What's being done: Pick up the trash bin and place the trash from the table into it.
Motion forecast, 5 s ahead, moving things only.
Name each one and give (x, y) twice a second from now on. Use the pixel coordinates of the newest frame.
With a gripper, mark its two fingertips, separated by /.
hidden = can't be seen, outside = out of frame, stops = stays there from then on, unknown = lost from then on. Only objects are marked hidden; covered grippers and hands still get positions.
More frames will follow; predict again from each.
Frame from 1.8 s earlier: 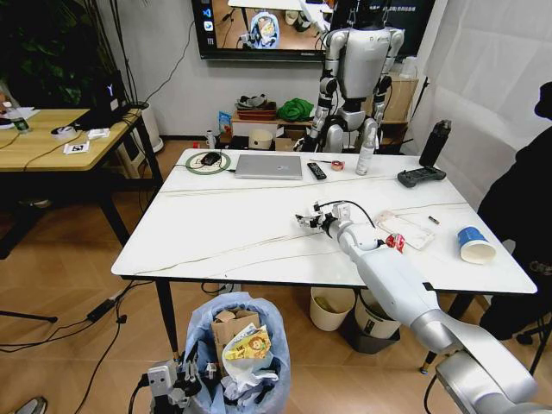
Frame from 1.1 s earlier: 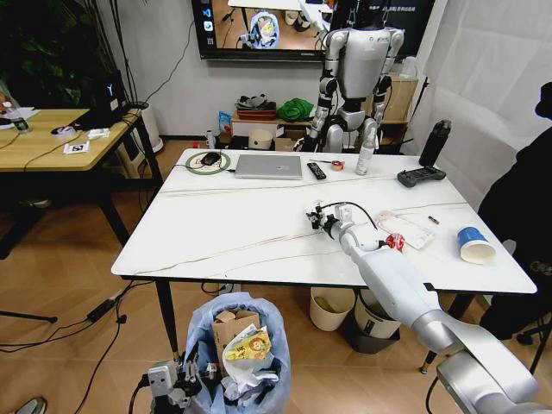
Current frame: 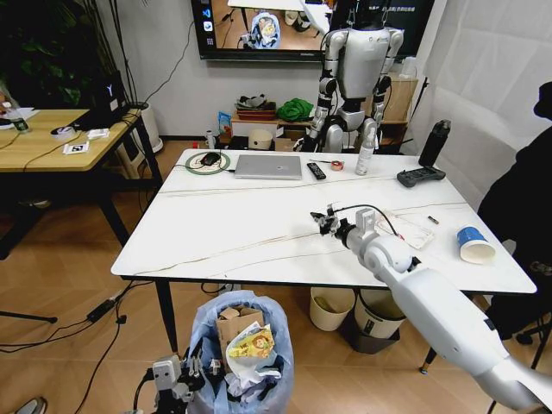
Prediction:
trash bin with blue liner: (242, 356) (236, 352) (232, 349) (229, 348) (228, 347) (228, 346) (228, 346) (228, 347) (235, 352) (240, 355) (240, 351)
white round cup lid: (316, 212) (300, 222) (282, 233) (250, 254) (217, 294) (218, 320) (226, 325) (225, 333) (230, 341) (236, 346) (236, 343)
robot's left gripper: (199, 341)/(199, 341) (194, 334)/(194, 334) (191, 330)/(191, 330) (187, 329)/(187, 329) (185, 328)/(185, 328) (185, 328)/(186, 328) (186, 329)/(186, 328) (187, 330)/(187, 329) (190, 336)/(191, 336) (202, 339)/(202, 338) (202, 329)/(202, 329)
robot's right gripper: (313, 215)/(313, 215) (295, 228)/(295, 228) (280, 235)/(280, 235) (239, 258)/(239, 258) (207, 303)/(207, 303) (208, 333)/(208, 333) (220, 332)/(220, 332) (222, 330)/(218, 336) (253, 255)/(232, 270) (342, 216)/(314, 223) (415, 233)/(382, 232)

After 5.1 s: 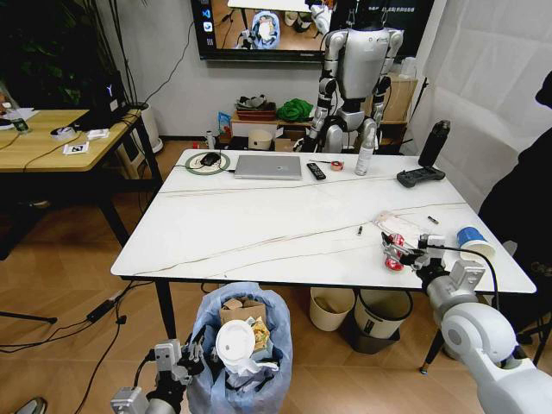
white round cup lid: (235, 342) (231, 343) (228, 346) stops
crushed red can: (395, 252) (395, 252) (395, 252) (395, 252) (395, 251) (391, 244) (357, 232) (285, 240) (237, 282) (229, 312) (228, 328)
robot's right gripper: (418, 237)/(386, 235) (421, 255)/(390, 251) (414, 263)/(384, 258) (410, 263)/(381, 259) (400, 263)/(385, 261) (398, 259)/(385, 258) (375, 244)/(362, 244) (286, 249)/(274, 256) (237, 296)/(225, 309) (239, 322)/(227, 336) (246, 323)/(232, 342)

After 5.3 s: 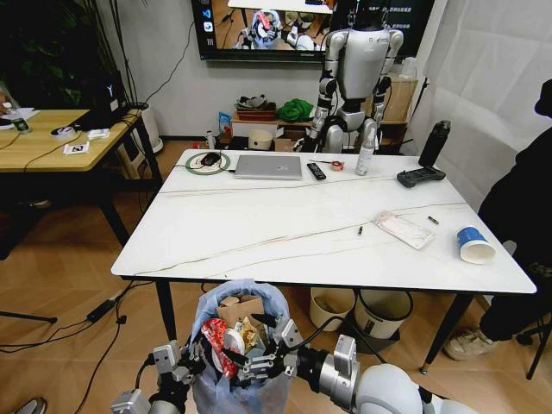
robot's right gripper: (251, 319)/(228, 349) (254, 311)/(228, 345) (300, 239)/(271, 255) (344, 225)/(316, 227) (355, 222)/(328, 222) (365, 222)/(339, 221) (370, 227)/(345, 225) (371, 233)/(349, 232) (365, 237)/(357, 236) (362, 241)/(361, 241) (361, 236)/(361, 236)

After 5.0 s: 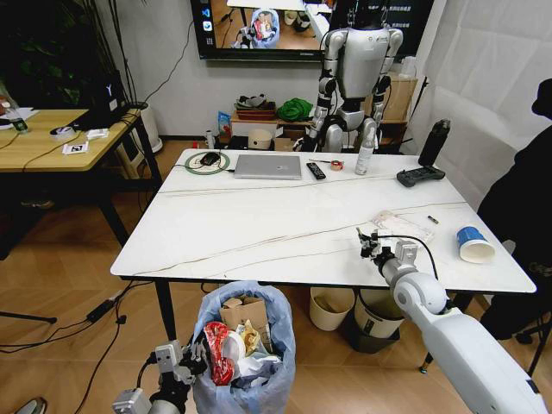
small battery: (359, 231) (310, 222) (251, 272) (251, 292) hidden hidden hidden hidden hidden hidden hidden
robot's right gripper: (361, 236)/(361, 236) (312, 229)/(312, 229) (260, 279)/(260, 279) (256, 303)/(256, 303) (265, 303)/(259, 310) (289, 265)/(266, 283) (347, 221)/(318, 227) (387, 219)/(358, 219) (410, 230)/(381, 225) (417, 238)/(388, 231) (421, 246)/(394, 235)

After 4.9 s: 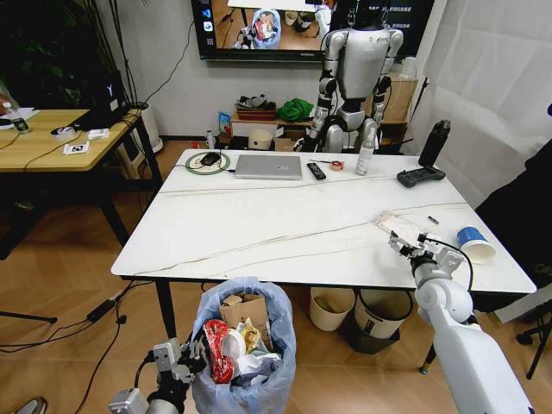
flat pale pink plastic package: (404, 229) (404, 229) (404, 229) (404, 229) (404, 229) (403, 229) (402, 228) (401, 224) (398, 219) (394, 210) (375, 199)
robot's right gripper: (421, 245)/(394, 234) (418, 243)/(393, 232) (419, 241)/(394, 230) (421, 240)/(395, 229) (417, 239)/(392, 227) (417, 236)/(392, 225) (413, 234)/(397, 227) (408, 232)/(406, 231) (406, 229)/(406, 229) (403, 218)/(403, 218) (378, 208)/(378, 208)

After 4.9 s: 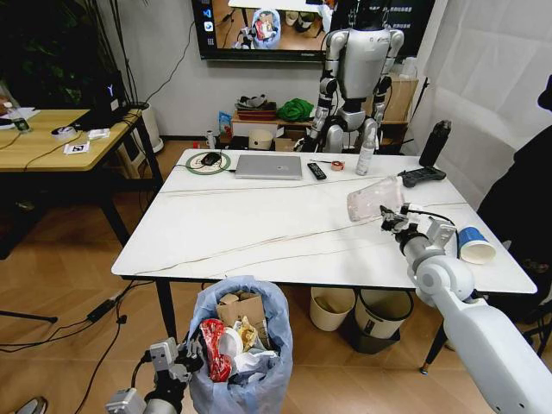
trash bin with blue liner: (241, 347) (242, 346) (245, 348) (246, 348) (249, 349) (250, 350) (252, 351) (251, 351) (250, 350) (248, 349) (246, 348)
white round cup lid: (227, 347) (228, 346) (232, 348) (233, 349) (236, 349) (237, 350) (238, 351) (238, 351) (236, 350) stops
crushed red can: (216, 350) (216, 350) (220, 352) (222, 352) (224, 353) (225, 353) (226, 355) (226, 355) (225, 354) (223, 353) (221, 352)
flat pale pink plastic package: (376, 199) (368, 200) (355, 215) (333, 237) (311, 265) (293, 284) (266, 278) (251, 288) (254, 294) (255, 299) (256, 303)
robot's left gripper: (199, 325)/(200, 325) (201, 325)/(201, 325) (205, 326)/(205, 326) (206, 326)/(206, 326) (208, 327)/(208, 327) (209, 327)/(209, 327) (209, 329)/(210, 329) (210, 330)/(210, 330) (209, 329)/(209, 329) (206, 327)/(207, 327) (205, 326)/(205, 326)
robot's right gripper: (382, 208)/(382, 208) (379, 206)/(379, 206) (367, 225)/(367, 225) (345, 249)/(345, 249) (327, 278)/(327, 278) (313, 300)/(313, 300) (284, 289)/(284, 289) (269, 299)/(269, 299) (271, 306)/(271, 306) (272, 307)/(272, 307) (273, 314)/(273, 314)

